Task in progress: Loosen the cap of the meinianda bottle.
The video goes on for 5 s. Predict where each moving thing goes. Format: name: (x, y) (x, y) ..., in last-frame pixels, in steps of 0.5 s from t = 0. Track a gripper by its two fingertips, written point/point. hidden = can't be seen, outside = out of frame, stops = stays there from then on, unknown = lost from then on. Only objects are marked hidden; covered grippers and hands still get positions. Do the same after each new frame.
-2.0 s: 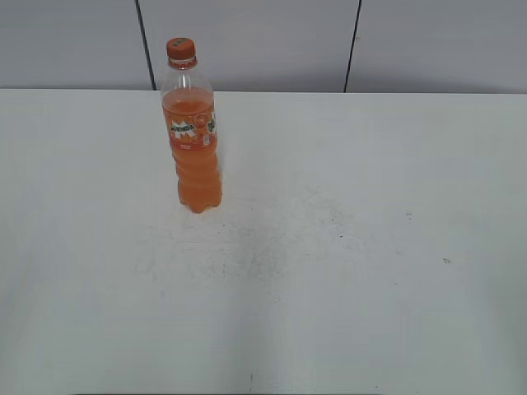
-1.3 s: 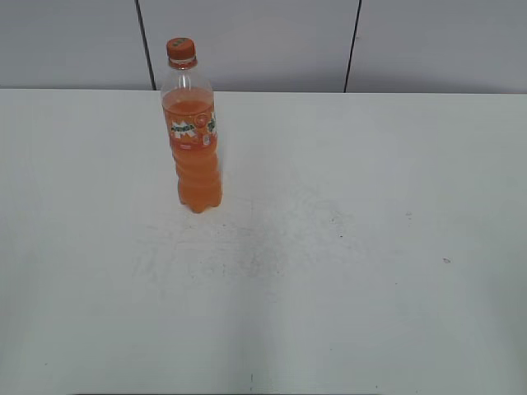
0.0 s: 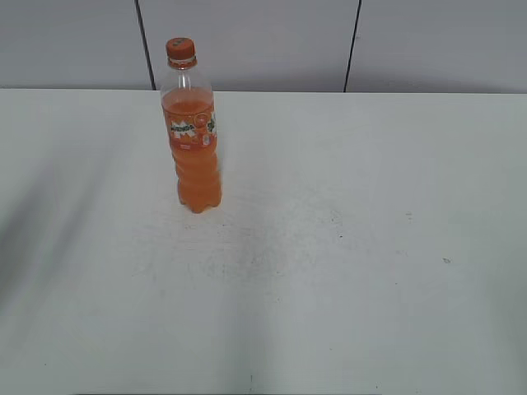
orange soda bottle: (192, 133) (192, 133) (192, 133) (192, 133) (192, 133) (192, 133) (192, 133) (195, 133) (240, 150) (262, 162) (281, 173)
orange bottle cap: (180, 49) (180, 49) (180, 49) (180, 49) (180, 49) (180, 49) (180, 49) (184, 48) (240, 63) (266, 77) (286, 91)
robot's left gripper: outside (57, 77)/(90, 94) (117, 112)/(132, 133) (156, 128)/(162, 148) (163, 131)/(168, 162) (192, 141)/(197, 171) (218, 142)/(223, 165) (220, 144)/(225, 162) (262, 160)/(266, 180) (318, 178)/(322, 204) (314, 187)/(318, 213)

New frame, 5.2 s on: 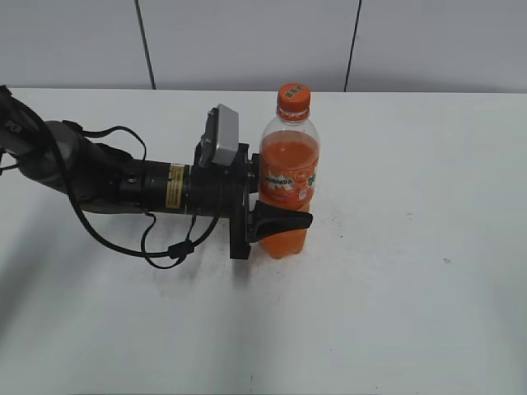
robot's right gripper: outside outside outside outside outside (523, 104)/outside (366, 57)/(423, 76) (279, 81)/(336, 92) (263, 84)/(317, 91) (267, 99)/(316, 104) (277, 101)/(304, 103)

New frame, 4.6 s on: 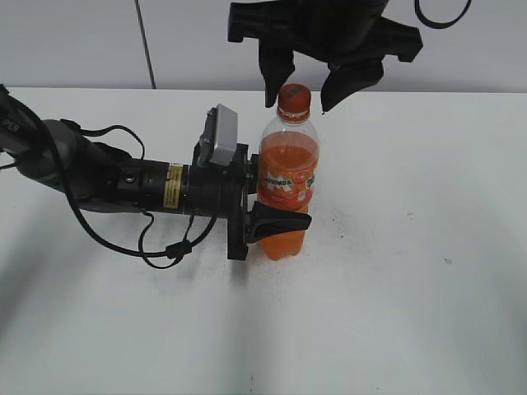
orange bottle cap: (294, 99) (294, 99) (294, 99) (301, 90) (311, 79) (371, 71) (468, 121) (491, 209) (481, 228) (471, 242) (455, 249)
robot's right gripper: (268, 100)/(315, 105) (277, 102)/(303, 103) (278, 111)/(293, 95) (291, 119)/(286, 96) (299, 102)/(292, 78) (333, 73)/(347, 55) (477, 124)/(500, 118) (470, 216)/(492, 218) (463, 238)/(484, 239) (459, 246)/(481, 248) (449, 247)/(491, 251)

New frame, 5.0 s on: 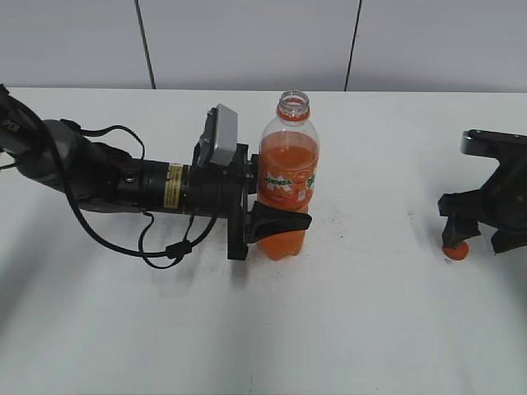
robot's left gripper: (313, 189)/(316, 214) (312, 188)/(316, 215) (313, 182)/(318, 218) (307, 142)/(312, 177) (311, 65)/(315, 107) outside outside (16, 15)/(68, 25) outside/(29, 112) outside/(18, 167) outside
robot's right gripper: (449, 247)/(491, 251) (453, 210)/(496, 214) (458, 192)/(502, 197) (462, 185)/(507, 190) (474, 143)/(520, 149) (501, 91)/outside outside outside outside outside outside

